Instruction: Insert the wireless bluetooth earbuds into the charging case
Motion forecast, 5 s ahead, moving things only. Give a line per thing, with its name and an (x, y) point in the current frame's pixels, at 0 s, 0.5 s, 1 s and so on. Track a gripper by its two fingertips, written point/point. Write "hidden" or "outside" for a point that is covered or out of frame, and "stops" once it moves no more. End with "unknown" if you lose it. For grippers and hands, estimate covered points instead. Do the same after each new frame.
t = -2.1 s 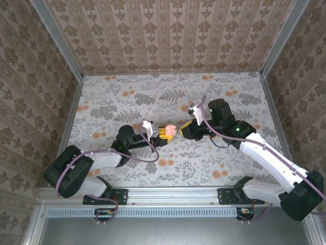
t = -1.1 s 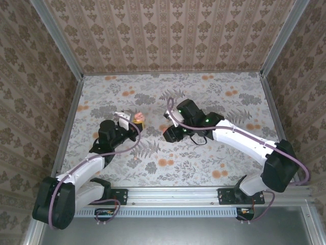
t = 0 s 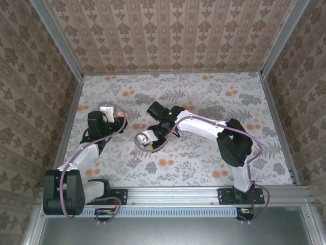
round pink charging case: (120, 115) (119, 116) (117, 117) (116, 116) (116, 116) (116, 115) (117, 115) (127, 114) (132, 115) (134, 115) (137, 116)
pink earbud: (135, 159) (135, 159) (135, 159) (136, 159) (136, 159) (136, 160) hidden hidden hidden hidden (190, 155)
robot's left gripper: (124, 119)/(126, 119) (122, 120)/(124, 120) (121, 121)/(123, 121) (120, 120)/(122, 120) (120, 120)/(122, 119) (120, 119)/(122, 119) (122, 119)/(124, 119) (131, 118)/(133, 118) (136, 119)/(138, 119) (137, 120)/(139, 120) (141, 121)/(143, 121)
robot's right gripper: (150, 151)/(145, 144) (145, 157)/(140, 151) (139, 157)/(134, 152) (138, 161)/(133, 156) (137, 161)/(134, 157) (136, 160)/(134, 159) (146, 162)/(145, 160) (166, 157)/(166, 155) (182, 153)/(184, 151) (186, 155)/(192, 153) (191, 144)/(201, 144)

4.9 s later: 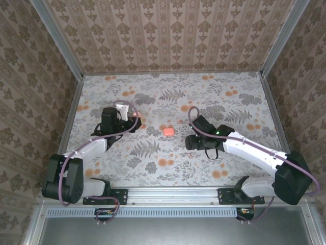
round pink charging case: (135, 115) (148, 126) (149, 129) (150, 129) (150, 129) (156, 132) (164, 135) (170, 137) (168, 136) stops
pink earbud: (190, 155) (190, 155) (190, 155) (190, 155) (190, 155) (185, 148) (179, 139) (173, 132) (170, 133) (168, 133) (166, 134)
robot's left gripper: (139, 120)/(141, 120) (149, 129)/(151, 130) (150, 133)/(152, 134) (150, 132)/(151, 133) (150, 133)/(152, 134) (159, 138)/(160, 140) (167, 142)/(168, 145) (170, 141)/(171, 144) (170, 139)/(171, 141) stops
robot's right gripper: (189, 144)/(200, 143) (189, 152)/(198, 149) (186, 155)/(194, 152) (187, 157)/(192, 154) (188, 155)/(191, 154) (184, 144)/(187, 143) (179, 135)/(182, 134) (173, 132)/(175, 130) (170, 135)/(171, 132) (168, 134)/(169, 132) (167, 135)/(169, 133)

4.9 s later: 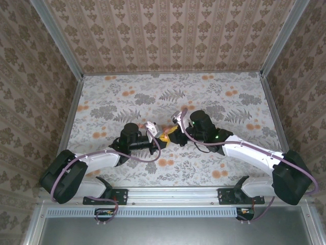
robot's right gripper: (167, 135)/(169, 133) (165, 135)/(169, 131) (165, 132)/(170, 127) (177, 130)/(186, 120) (179, 139)/(187, 124) (175, 145)/(180, 128) (171, 144)/(172, 129) (170, 144)/(170, 131) (176, 145)/(176, 133) (178, 141)/(179, 131) (174, 140)/(172, 132)

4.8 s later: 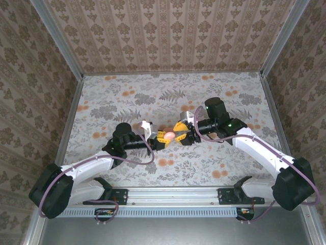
round pink charging case: (169, 136) (169, 137) (169, 138) (170, 140) (182, 135) (195, 129) (205, 127) (210, 129) (212, 130) stops
robot's left gripper: (170, 138)/(170, 141) (170, 138)/(170, 141) (170, 139)/(170, 142) (168, 133)/(171, 146) (161, 126)/(170, 141) (159, 118)/(172, 130) (154, 120)/(169, 127) (154, 123)/(170, 127) (155, 123)/(170, 127) (156, 123)/(172, 126) (158, 121)/(175, 121)
robot's right gripper: (175, 139)/(174, 130) (172, 141)/(171, 133) (171, 139)/(170, 135) (172, 140)/(171, 137) (184, 134)/(184, 132) (197, 127)/(197, 125) (206, 126)/(208, 125) (210, 128)/(211, 127) (211, 128)/(212, 127) (211, 128)/(216, 126) (210, 120)/(217, 118)

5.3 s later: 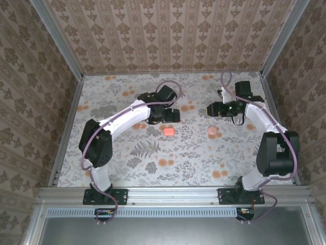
rectangular coral charging case: (169, 132) (169, 132) (169, 132) (169, 132) (168, 132) (167, 135) hidden (175, 151) (177, 150) stops
robot's left gripper: (158, 121)/(175, 120) (157, 128)/(174, 128) (160, 131)/(177, 132) (161, 135)/(175, 135) (164, 135)/(173, 134) (163, 138)/(173, 137) (164, 137)/(173, 140) (172, 146)/(175, 154) (176, 146)/(177, 156) stops
robot's right gripper: (207, 112)/(214, 112) (197, 117)/(205, 118) (197, 122)/(205, 124) (196, 123)/(205, 124) (197, 123)/(205, 124) (199, 125)/(207, 126) (200, 126)/(207, 127) (197, 129)/(203, 132) (193, 145)/(198, 148) (186, 146)/(190, 149) (181, 147)/(185, 150)

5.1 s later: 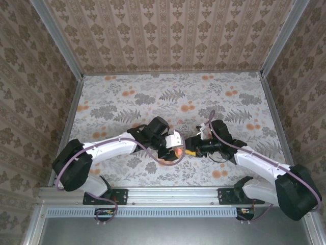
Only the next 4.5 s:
rectangular coral charging case: (178, 151) (180, 150) (178, 147) (177, 144) (176, 144) (175, 148) (173, 150) (173, 149) (174, 147) (177, 142)
robot's left gripper: (177, 147)/(178, 156) (177, 146)/(178, 155) (177, 145)/(178, 156) (172, 134)/(176, 149) (167, 135)/(169, 147) (170, 145)/(168, 155) (172, 147)/(170, 155) (171, 150)/(170, 154) (170, 148)/(170, 151) (174, 140)/(174, 143)
robot's right gripper: (180, 148)/(184, 151) (178, 149)/(181, 152) (178, 150)/(180, 152) (178, 147)/(180, 147) (179, 148)/(180, 146) (180, 151)/(180, 149) (177, 154)/(177, 151) (177, 154)/(176, 152) (183, 150)/(185, 137) (180, 149)/(181, 136)

